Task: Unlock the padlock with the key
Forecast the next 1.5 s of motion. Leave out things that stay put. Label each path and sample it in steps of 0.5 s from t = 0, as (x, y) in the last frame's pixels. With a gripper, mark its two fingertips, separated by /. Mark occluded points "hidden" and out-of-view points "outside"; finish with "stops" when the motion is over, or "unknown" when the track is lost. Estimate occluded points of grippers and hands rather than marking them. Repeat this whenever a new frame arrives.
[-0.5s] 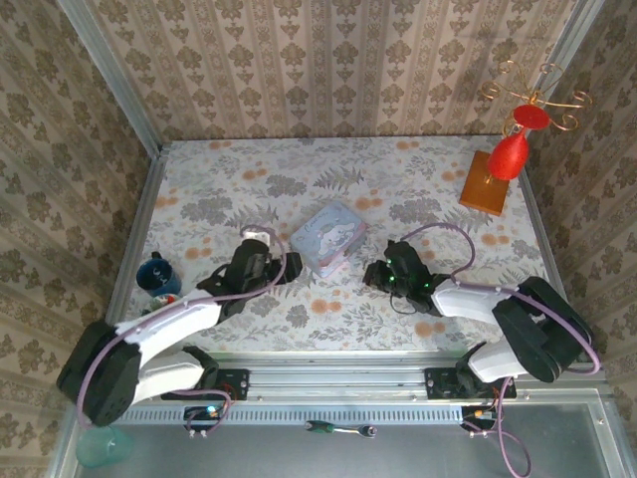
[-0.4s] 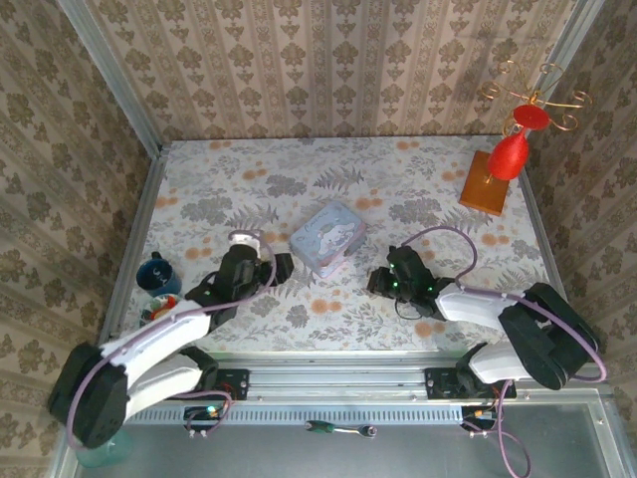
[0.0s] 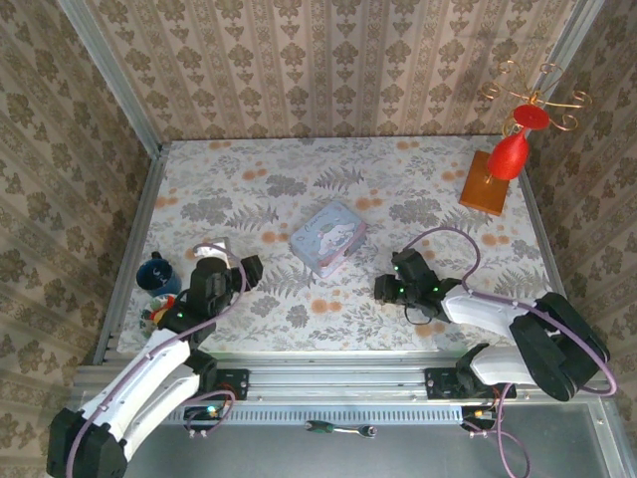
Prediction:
robot's left gripper: (229, 263)/(254, 258) (201, 258)/(237, 247) (197, 239)/(235, 238) (183, 233)/(220, 233)
robot's right gripper: (378, 287)/(387, 288) (404, 258)/(425, 260) (431, 241)/(466, 240) (428, 228)/(463, 226)

